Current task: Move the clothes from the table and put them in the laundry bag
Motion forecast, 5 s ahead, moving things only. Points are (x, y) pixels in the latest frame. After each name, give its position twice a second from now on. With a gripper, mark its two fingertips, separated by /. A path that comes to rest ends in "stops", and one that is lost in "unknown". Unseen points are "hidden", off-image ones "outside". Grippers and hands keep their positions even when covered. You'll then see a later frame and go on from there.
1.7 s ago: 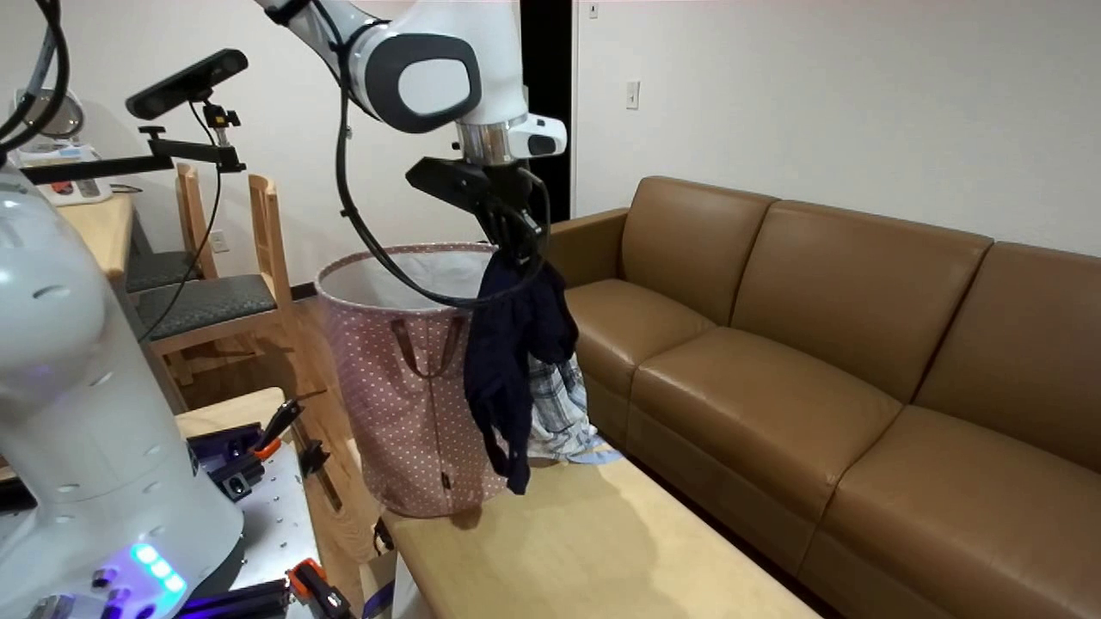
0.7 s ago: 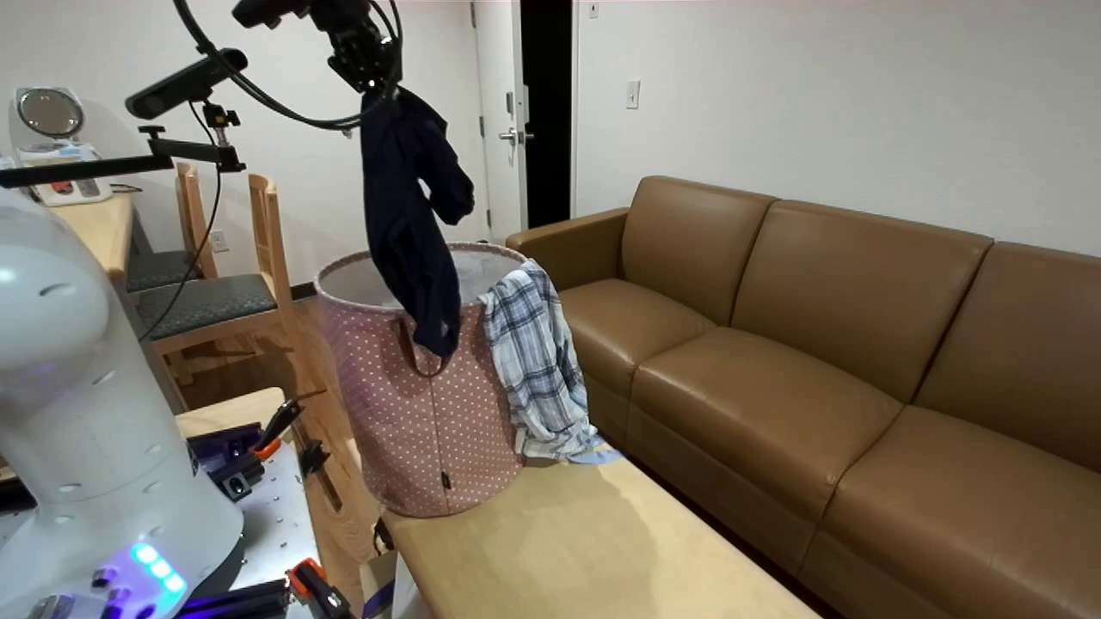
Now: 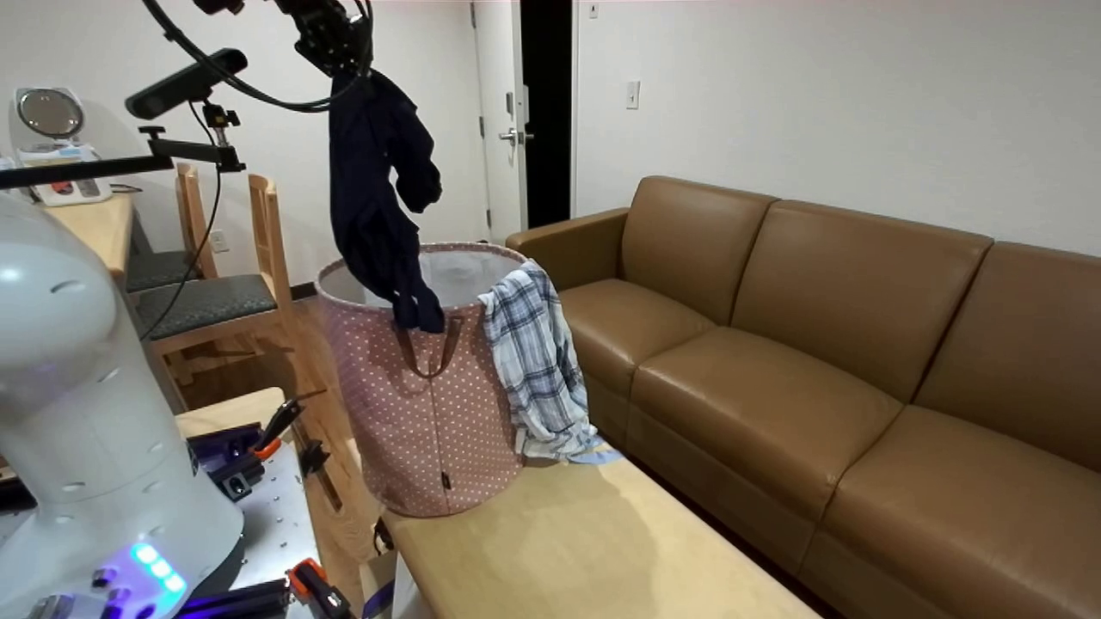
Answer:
dark navy garment: (382, 193) (378, 168) (382, 188) (401, 274) (392, 323) (394, 328) (398, 364) hidden hidden hidden hidden
gripper: (374, 100)/(369, 101) (369, 77)/(363, 79) (390, 93)/(384, 94) (399, 209)/(394, 208) (383, 266)/(378, 265) (387, 270)/(382, 269) (403, 315)/(400, 313) (402, 341)/(400, 339) (409, 354)/(407, 352) stops

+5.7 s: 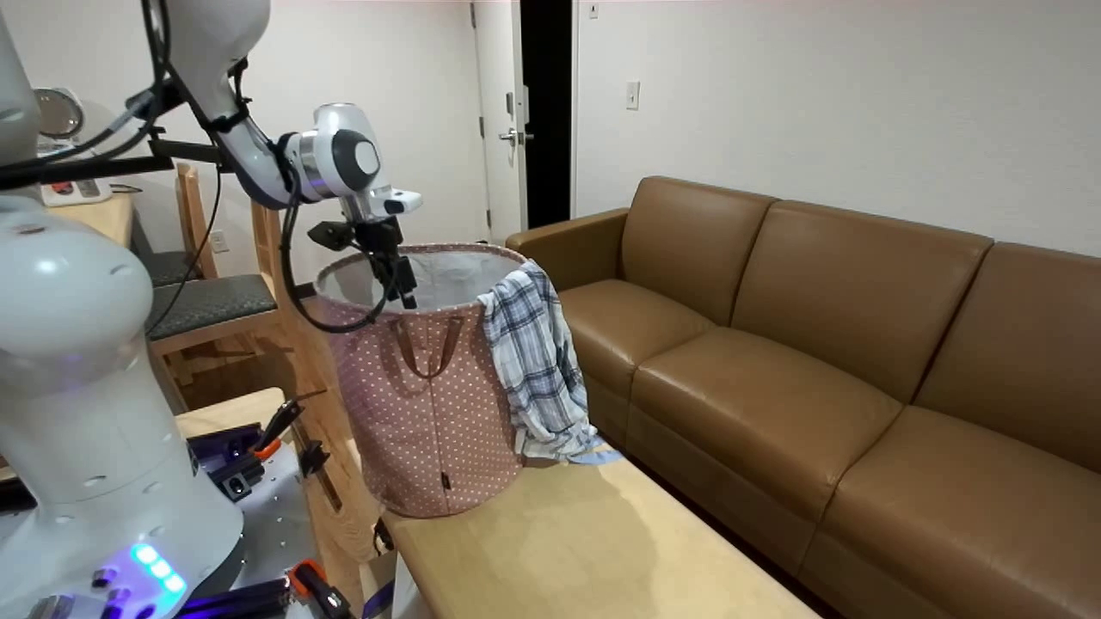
gripper: (411, 310)/(396, 301) (410, 258)/(392, 254) (420, 235)/(399, 233) (384, 239)/(368, 223) (397, 258)/(386, 243) (431, 294)/(418, 276) (458, 318)/(444, 298) (461, 324)/(452, 313) (458, 301)/(441, 278) (459, 267)/(448, 235) (453, 269)/(445, 231)

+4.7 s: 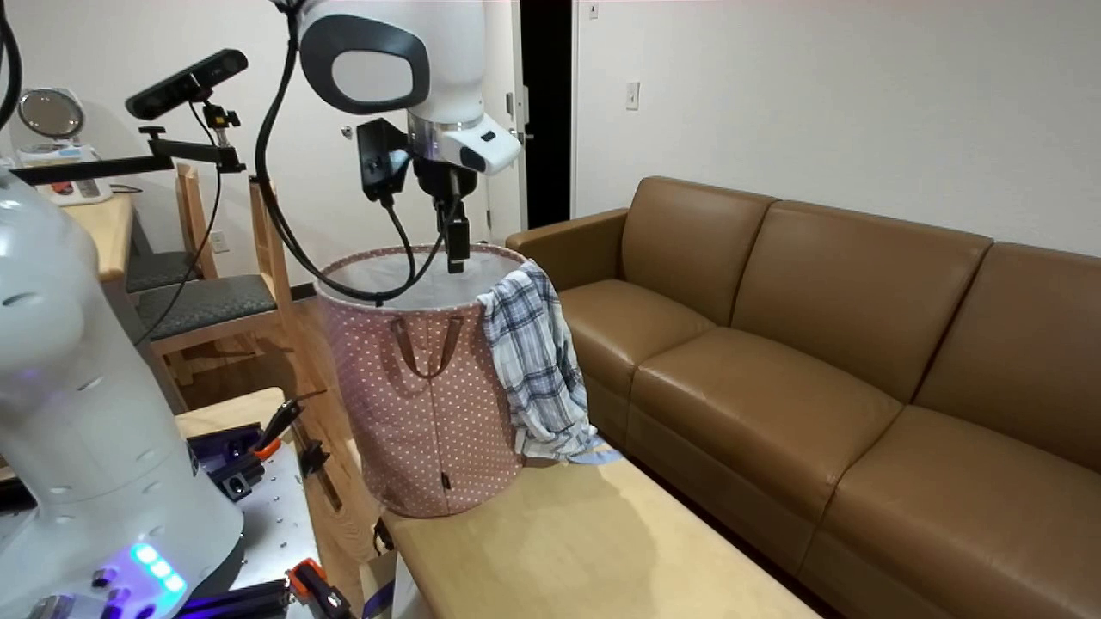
gripper: (455, 271)/(446, 234) (450, 271)/(450, 228) (462, 320)/(477, 273) (469, 322)/(487, 276) (494, 334)/(527, 293) (490, 344)/(523, 306) (483, 349)/(517, 314) (490, 372)/(522, 337) (493, 381)/(522, 349) (501, 370)/(515, 354) (512, 360)/(513, 358)

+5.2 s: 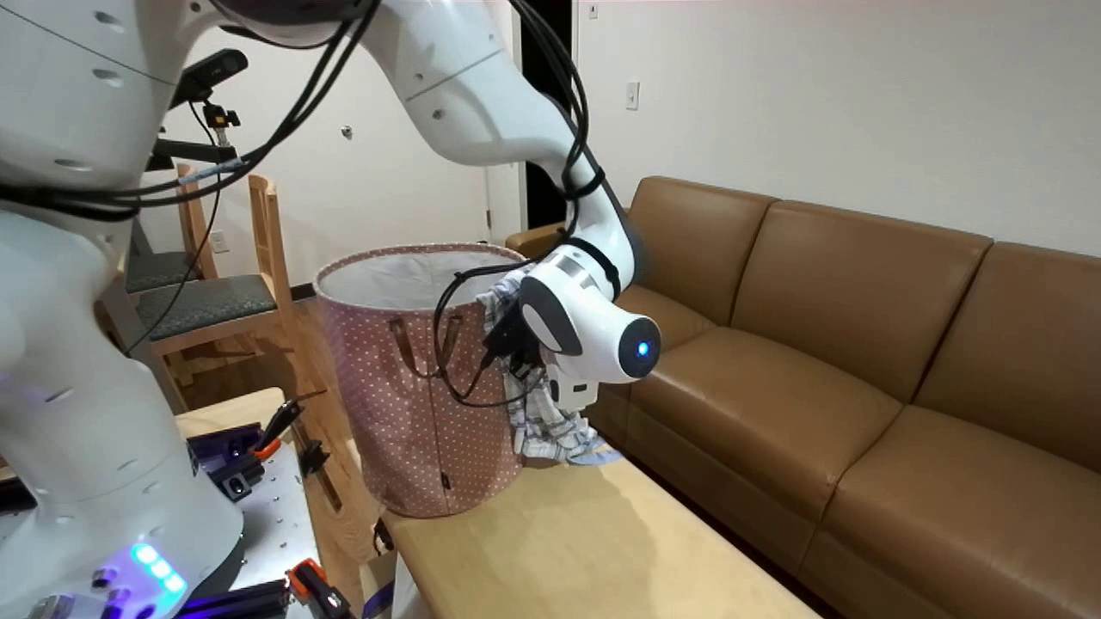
gripper: (514, 348)/(516, 345) (509, 294)/(510, 290) (492, 278)/(493, 274) (505, 205)/(505, 201) (435, 142)/(434, 138) (465, 224)/(461, 202) (481, 254)/(470, 224) (474, 264)/(451, 237) (482, 286)/(451, 259) (502, 283)/(477, 260) (503, 297)/(479, 276)

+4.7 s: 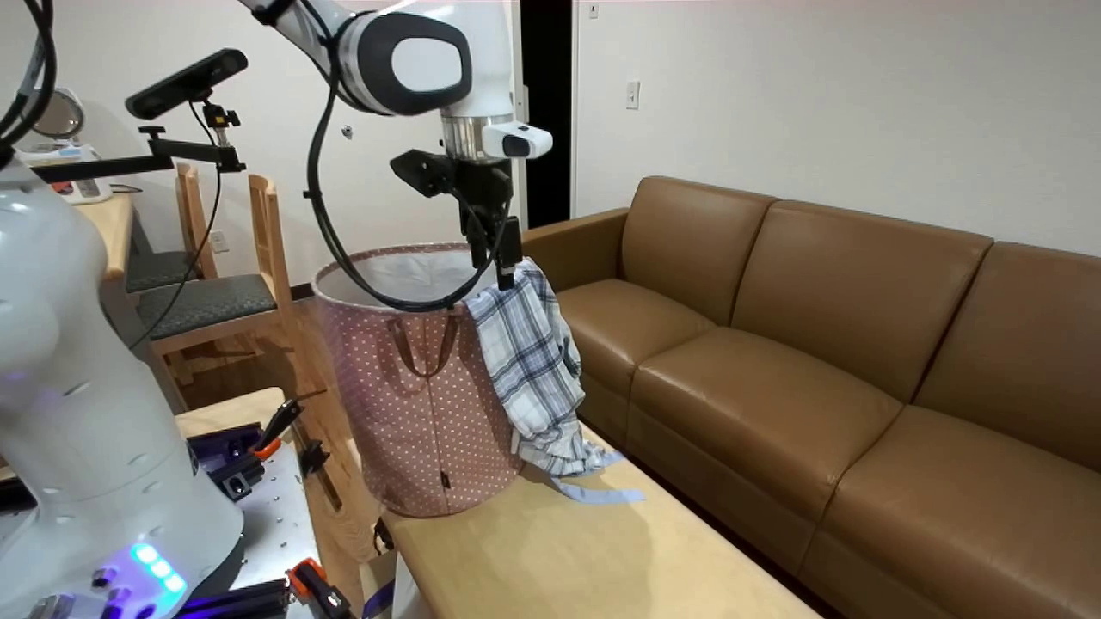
gripper: (505, 289)/(482, 269) (503, 298)/(479, 277) (479, 314)/(465, 287) (466, 358)/(469, 324) (458, 344)/(474, 311) (453, 342)/(484, 315) (457, 333)/(491, 307) (471, 337)/(511, 313) (471, 341)/(508, 311) (472, 343)/(505, 313) (483, 339)/(500, 324)

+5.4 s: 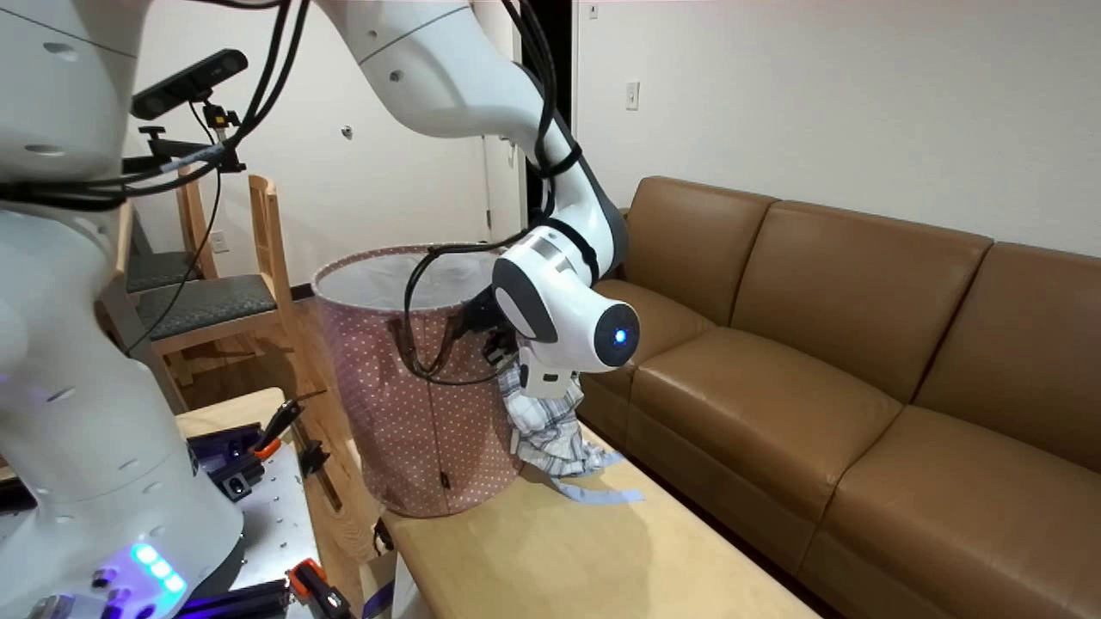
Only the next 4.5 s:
blue and white plaid garment: (535, 368) (537, 368) (539, 368) (531, 354) (505, 339) (508, 350) (522, 363) stops
gripper: (492, 336)/(495, 333) (500, 336)/(502, 334) (518, 286)/(520, 284) (494, 202)/(495, 200) (393, 197)/(393, 196) (366, 279)/(367, 278) (411, 332)/(418, 320) (402, 298)/(420, 271) (418, 280)/(449, 243) (441, 303)/(483, 267)

